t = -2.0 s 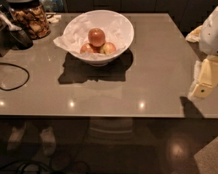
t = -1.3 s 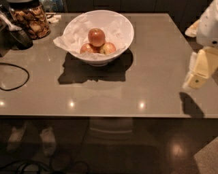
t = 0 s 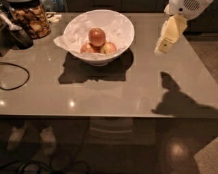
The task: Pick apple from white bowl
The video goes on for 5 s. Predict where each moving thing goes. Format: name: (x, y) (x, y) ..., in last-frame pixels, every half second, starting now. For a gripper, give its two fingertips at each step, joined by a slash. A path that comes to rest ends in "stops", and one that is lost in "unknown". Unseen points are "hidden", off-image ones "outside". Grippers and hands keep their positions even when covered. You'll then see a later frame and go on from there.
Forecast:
robot gripper with yellow fingers: (158, 53)/(162, 36) (148, 48)/(152, 31) (139, 43)/(143, 26) (131, 39)/(134, 23) (122, 35)/(125, 19) (118, 33)/(120, 18) (109, 31)/(111, 17) (104, 31)/(107, 18) (101, 34)/(103, 20) (99, 35)/(101, 22) (97, 37)/(99, 24)

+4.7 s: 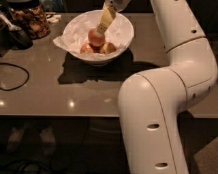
red apple: (97, 37) (97, 37) (97, 37) (97, 37) (97, 37) (97, 37) (97, 37) (97, 37) (97, 37) (96, 35) (98, 26)
robot gripper with yellow fingers: (98, 35)/(100, 22) (97, 39)/(99, 25) (96, 42)/(97, 29) (96, 45)/(97, 32) (96, 47)/(98, 33) (96, 48)/(97, 34) (95, 49)/(97, 35) (96, 47)/(97, 35) (96, 46)/(96, 36) (95, 45)/(96, 34) (97, 37)/(98, 26)

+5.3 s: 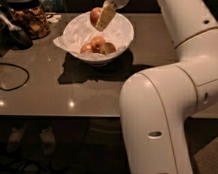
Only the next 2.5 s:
red apple: (100, 17) (101, 9) (104, 2) (104, 2) stops
robot gripper with yellow fingers: (99, 30)/(100, 19) (100, 22)/(101, 11) (104, 15)/(104, 3) (104, 16)/(105, 4) (105, 16)/(105, 4) (106, 17)/(106, 5)

